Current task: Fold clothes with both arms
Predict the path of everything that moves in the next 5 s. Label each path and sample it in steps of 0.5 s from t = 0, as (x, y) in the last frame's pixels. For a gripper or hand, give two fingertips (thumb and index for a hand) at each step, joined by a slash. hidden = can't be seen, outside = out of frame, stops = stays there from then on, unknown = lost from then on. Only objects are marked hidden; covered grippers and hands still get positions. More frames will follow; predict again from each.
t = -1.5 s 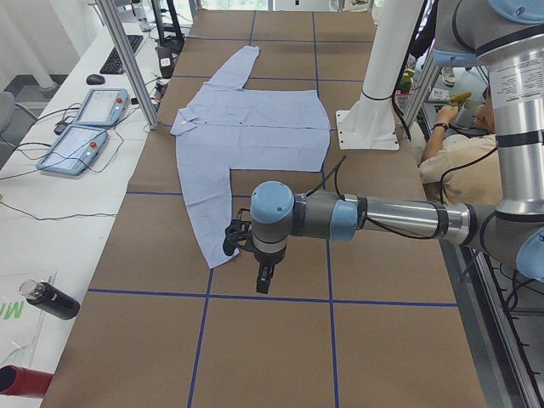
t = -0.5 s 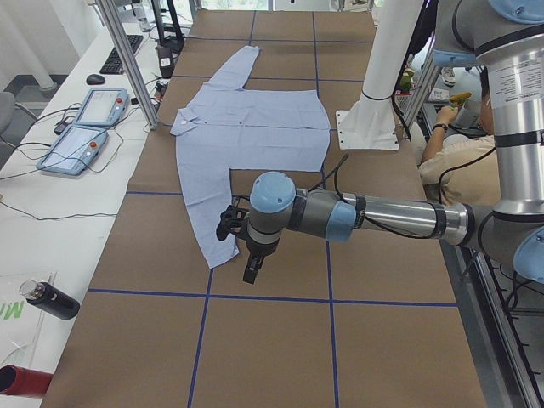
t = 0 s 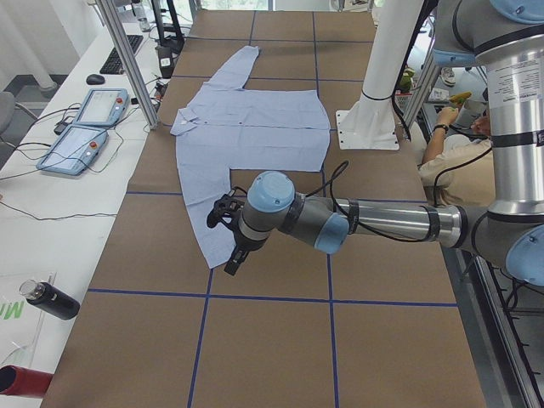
hand on the right: (473, 130)/(472, 125) (467, 135)/(465, 130) (461, 140)/(459, 136) (455, 145)/(452, 141) outside outside outside outside outside outside outside
robot's left gripper: (232, 269)/(248, 243) (193, 243)/(216, 223) stops
robot's right gripper: outside outside (264, 22)/(259, 16) (260, 41)/(256, 35) (258, 50)/(253, 43) (259, 51)/(254, 45) (260, 51)/(255, 46) (260, 52)/(256, 47) (260, 52)/(257, 49) (260, 50)/(260, 50) (250, 44)/(250, 44)

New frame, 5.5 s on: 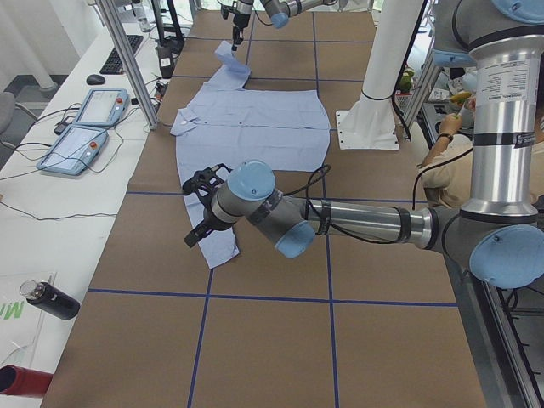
robot's left gripper: (192, 241)/(216, 222) (192, 241)/(217, 222) (192, 242)/(217, 222) (192, 242)/(216, 223) (192, 242)/(216, 223) (191, 239)/(216, 220) (197, 247)/(216, 227) (213, 242)/(226, 221) (220, 255)/(231, 236) (225, 257)/(236, 238) (228, 257)/(239, 239)
robot's right gripper: (235, 52)/(235, 52) (224, 82)/(224, 82) (219, 110)/(219, 110) (225, 124)/(225, 123) (225, 132)/(227, 121) (217, 117)/(222, 104) (225, 80)/(227, 69) (240, 39)/(238, 30) (251, 21)/(246, 13) stops

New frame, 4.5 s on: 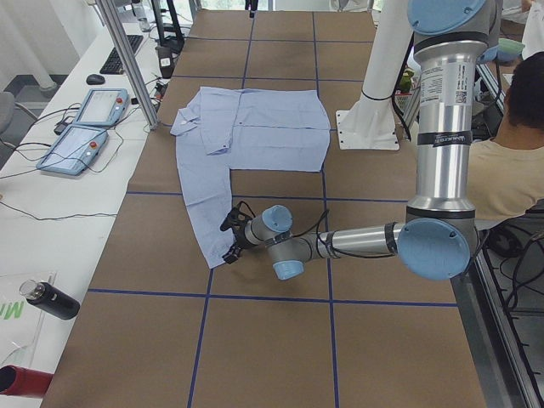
light blue shirt: (240, 150) (240, 150) (240, 150) (240, 150) (242, 144) (243, 139) (245, 135) (248, 133) (251, 130) stops
robot's left gripper: (225, 257)/(236, 238) (228, 257)/(239, 239) (229, 254)/(234, 245) (231, 245)/(231, 244) (220, 224)/(220, 224) (202, 168)/(203, 168) (215, 124)/(215, 124) (220, 106)/(220, 106) (228, 99)/(229, 99) (235, 97)/(235, 96) (239, 95)/(243, 85)

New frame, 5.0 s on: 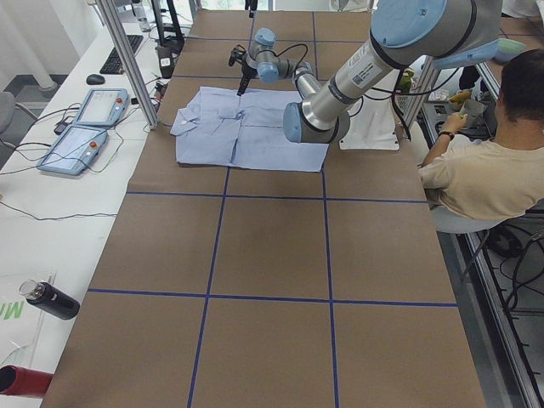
robot's left gripper: (239, 95)/(243, 84) (232, 102)/(236, 89) (221, 113)/(224, 99) (220, 120)/(222, 105) (228, 120)/(229, 105) (233, 119)/(235, 104) (243, 110)/(244, 94) (253, 96)/(254, 80) (254, 96)/(256, 80) (259, 108)/(264, 93) (267, 131)/(274, 116)
robot's right gripper: (251, 19)/(247, 12) (251, 19)/(247, 12) (251, 19)/(246, 12) (251, 19)/(246, 12) (251, 19)/(247, 12) (251, 19)/(247, 12) (251, 19)/(247, 12) (251, 19)/(247, 12) (252, 21)/(249, 14) (258, 48)/(257, 41) (281, 76)/(282, 69)

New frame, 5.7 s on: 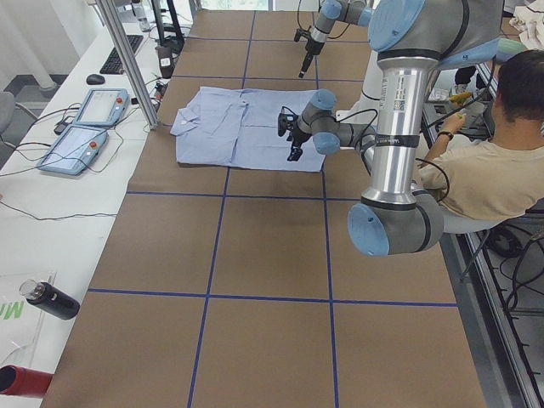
hand on the right: outside outside outside outside (468, 106)/(468, 99) (453, 111)/(450, 105) (441, 116)/(436, 110) outside outside outside outside
robot's left gripper: (288, 160)/(288, 142) (308, 167)/(306, 151) (312, 170)/(311, 161) (314, 171)/(314, 164) (316, 171)/(316, 164) (317, 172)/(317, 166) (317, 172)/(317, 168) (317, 168)/(317, 168) (317, 166)/(317, 166) (314, 165)/(314, 164) (313, 164)/(313, 164)
robot's right gripper: (300, 78)/(303, 71) (300, 78)/(303, 71) (301, 78)/(303, 71) (301, 78)/(303, 71) (301, 78)/(303, 71) (301, 78)/(303, 71) (300, 78)/(303, 71) (301, 78)/(304, 71) (305, 78)/(307, 71) (312, 86)/(314, 81) (314, 94)/(315, 91)

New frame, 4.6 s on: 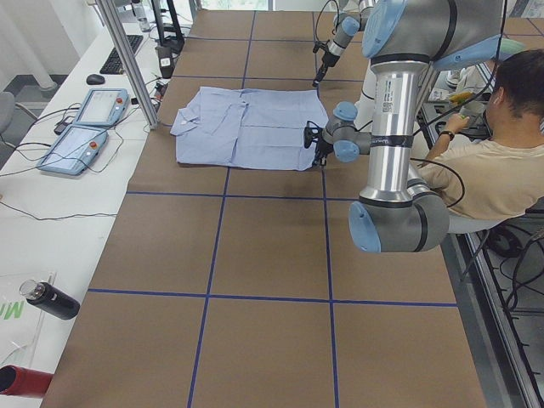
light blue shirt: (251, 129) (251, 129) (250, 129) (253, 127) (263, 123) (272, 121) (266, 128) (261, 130) (256, 131) stops
robot's left gripper: (314, 164)/(314, 164) (313, 164)/(313, 163) (313, 163)/(313, 163) (313, 154)/(313, 154) (327, 114)/(327, 113) (330, 99)/(330, 99) (293, 119)/(293, 119) (260, 121)/(260, 121) (235, 141)/(235, 141) (226, 158)/(226, 158) (223, 160)/(223, 159)
robot's right gripper: (313, 87)/(314, 84) (314, 95)/(315, 92) (314, 95)/(315, 92) (313, 89)/(313, 89) (313, 62)/(313, 62) (319, 40)/(319, 40) (295, 54)/(295, 54) (267, 53)/(267, 53) (252, 63)/(252, 62) (242, 73)/(242, 73) (239, 71)/(239, 71)

